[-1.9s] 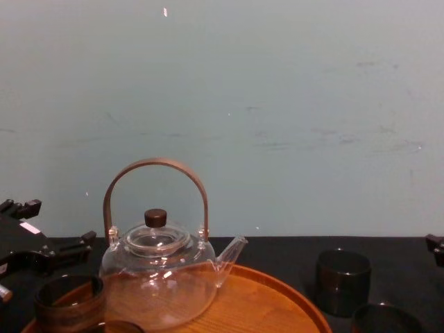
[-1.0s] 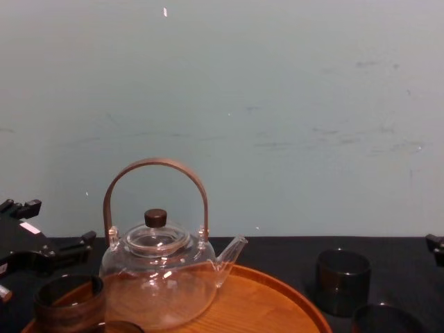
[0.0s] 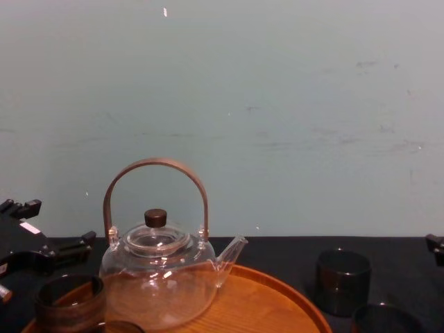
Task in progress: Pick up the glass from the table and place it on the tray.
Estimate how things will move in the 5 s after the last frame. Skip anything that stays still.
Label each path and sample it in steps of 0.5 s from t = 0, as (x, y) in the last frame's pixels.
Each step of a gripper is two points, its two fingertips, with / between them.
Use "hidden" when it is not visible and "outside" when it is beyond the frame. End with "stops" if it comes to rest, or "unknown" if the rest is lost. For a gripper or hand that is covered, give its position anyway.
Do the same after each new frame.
right gripper: (429, 242)/(443, 229) outside outside outside outside outside (413, 332)/(434, 323) (392, 332)/(418, 313) (376, 332)/(402, 309) (370, 332)/(398, 310) (370, 332)/(397, 311)

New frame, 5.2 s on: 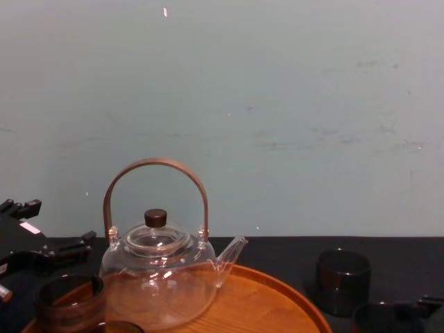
dark tinted glass: (386, 322) (392, 315) (386, 278) (320, 267) (267, 292) (237, 318) (229, 329) (225, 332) hidden hidden hidden
right gripper: (370, 332)/(397, 311) (372, 327)/(402, 294) (368, 275)/(398, 241) (309, 266)/(338, 228) (251, 301)/(281, 253) (216, 332)/(247, 293) (212, 332)/(242, 325) (208, 332)/(239, 332) (207, 332)/(241, 332) (207, 332)/(243, 332) (225, 332)/(261, 326)

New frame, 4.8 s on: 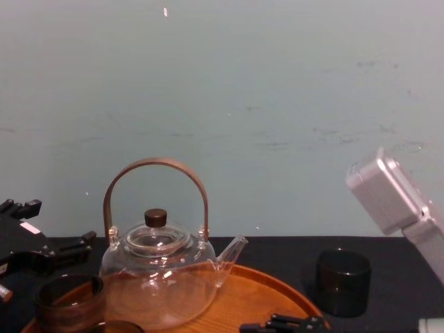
right gripper: (207, 332)/(243, 332) (253, 332)/(287, 316) (322, 325)/(348, 274) (365, 282)/(405, 251) (372, 280)/(417, 259) (363, 278)/(408, 260) (347, 280)/(393, 261) (335, 278)/(380, 257) (328, 279)/(373, 258) (322, 280)/(365, 259) (318, 280)/(360, 259)

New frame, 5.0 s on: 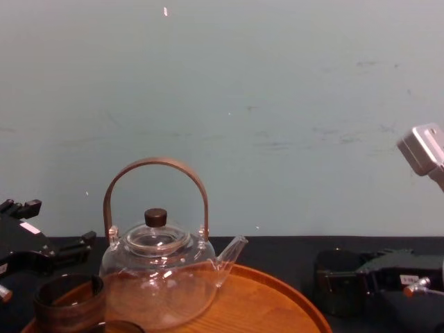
dark tinted glass: (340, 282) (340, 282) (340, 282) (340, 250) (326, 236) (292, 247) (264, 263) (264, 291) (264, 305) (267, 309) (268, 311)
right gripper: (318, 280)/(360, 259) (321, 280)/(359, 260) (321, 280)/(359, 260) (322, 247)/(360, 228) (310, 232)/(347, 211) (276, 245)/(312, 218) (248, 262)/(281, 229) (247, 295)/(278, 258) (248, 311)/(279, 274) (250, 317)/(281, 281) (252, 320)/(282, 283)

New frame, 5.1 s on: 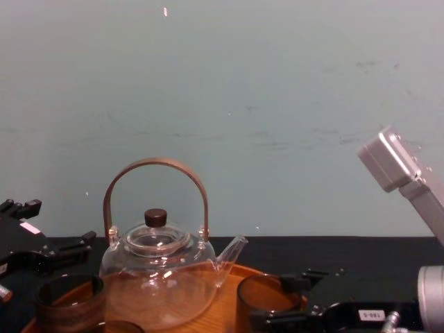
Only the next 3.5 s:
right gripper: (252, 321)/(282, 284) (257, 321)/(287, 283) (261, 322)/(292, 282) (287, 307)/(317, 268) (342, 268)/(374, 234) (383, 223)/(424, 201) (399, 221)/(443, 205) (405, 248)/(443, 232)

